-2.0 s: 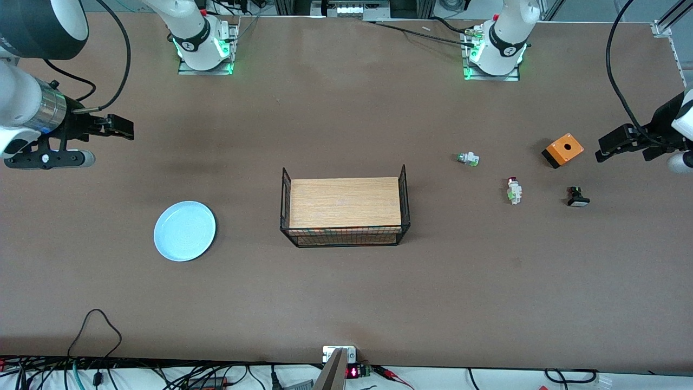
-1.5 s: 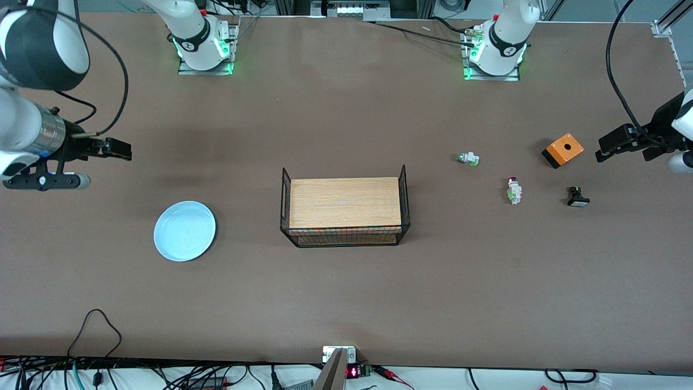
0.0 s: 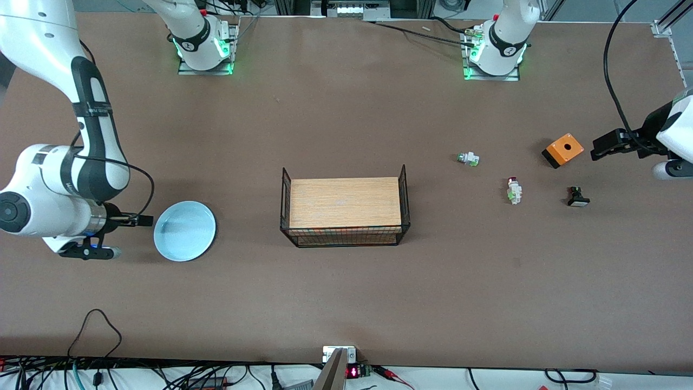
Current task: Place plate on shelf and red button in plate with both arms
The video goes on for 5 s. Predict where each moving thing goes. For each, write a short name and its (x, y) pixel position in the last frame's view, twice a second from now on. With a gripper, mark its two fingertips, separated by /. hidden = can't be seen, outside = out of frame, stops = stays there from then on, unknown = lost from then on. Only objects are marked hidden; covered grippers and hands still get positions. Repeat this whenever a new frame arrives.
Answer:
light blue plate: (184, 231) (184, 231) (184, 231) (184, 230) (184, 230) (184, 229) (178, 213) (174, 190) (194, 167) (240, 152) (289, 154)
red button with white body: (514, 192) (514, 192) (514, 192) (514, 192) (514, 192) (514, 192) (514, 192) (516, 192) (529, 189) (556, 177) (580, 164)
robot's left gripper: (593, 157)/(636, 155) (580, 162)/(622, 160) (567, 163)/(606, 162) (539, 173)/(574, 173) (523, 186)/(555, 186) (510, 190)/(539, 191) (498, 193)/(525, 193) (502, 195)/(518, 196) (519, 195)/(529, 195) (549, 179)/(561, 179) (570, 165)/(584, 166)
robot's right gripper: (118, 219)/(149, 221) (136, 233)/(164, 233) (144, 236)/(169, 235) (148, 235)/(169, 234) (152, 235)/(162, 234) (155, 228)/(157, 228) (147, 212)/(147, 212) (139, 189)/(139, 189) (149, 163)/(150, 163) (208, 144)/(209, 144) (258, 146)/(259, 146)

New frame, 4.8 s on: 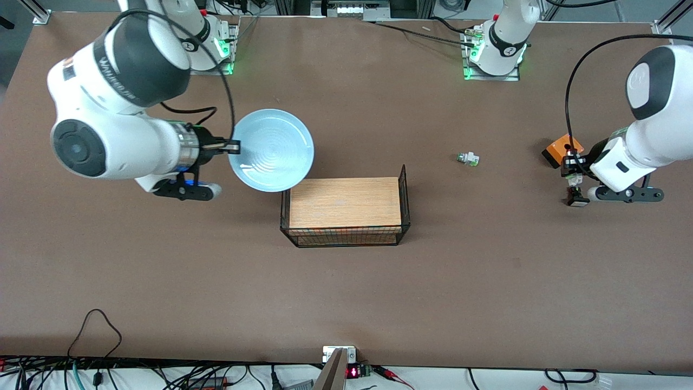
light blue plate: (271, 149) (314, 161) (344, 170) (360, 181) (360, 193) stops
red button with white body: (574, 169) (588, 158) (592, 154) (591, 154) (589, 154) (588, 154) (586, 154) (585, 154) (581, 154) (579, 154) (541, 153)
robot's left gripper: (562, 174)/(575, 174) (580, 159)/(595, 159) (580, 159)/(594, 160) (580, 159)/(594, 160) (578, 159)/(592, 160) (576, 159)/(590, 160) (574, 159)/(589, 160) (574, 159)/(589, 160) (569, 159)/(584, 160) (569, 159)/(584, 160) (542, 162)/(557, 165)
robot's right gripper: (231, 145)/(232, 145) (285, 153)/(286, 153) (311, 161)/(311, 162) (327, 172)/(327, 172) (326, 183)/(327, 184) (327, 189)/(327, 189) (326, 190)/(328, 190) (323, 192)/(332, 195) (319, 204)/(347, 212) (309, 194)/(341, 202) (225, 190)/(261, 192)

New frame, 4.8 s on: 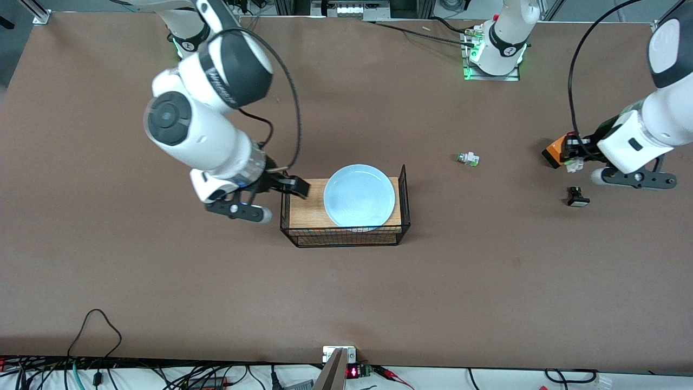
red button with white body: (574, 154) (497, 151) hidden hidden hidden hidden hidden hidden hidden (369, 194) (369, 194)
robot's left gripper: (560, 159)/(574, 161) (500, 161)/(514, 163) (424, 160)/(437, 161) (380, 178)/(393, 179) (362, 187)/(374, 188) (357, 196)/(369, 197) (357, 196)/(369, 198) (351, 200)/(382, 205) (368, 187)/(405, 191) (478, 210)/(517, 202) (511, 197)/(550, 186)
robot's right gripper: (265, 189)/(299, 195) (175, 191)/(211, 193) (106, 181)/(148, 179) (78, 163)/(122, 161) (75, 161)/(118, 159) (72, 162)/(114, 160) (84, 139)/(125, 134) (83, 138)/(124, 133) (84, 133)/(126, 129) (81, 127)/(122, 123) (79, 128)/(120, 124)

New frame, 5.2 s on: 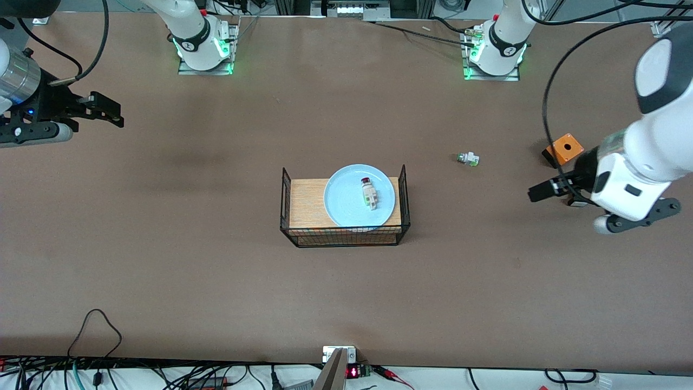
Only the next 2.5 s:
robot's left gripper: (530, 197)/(568, 185) (565, 191)/(605, 189) (567, 178)/(608, 176) (572, 180)/(612, 180) (589, 184)/(632, 183) (589, 171)/(632, 170)

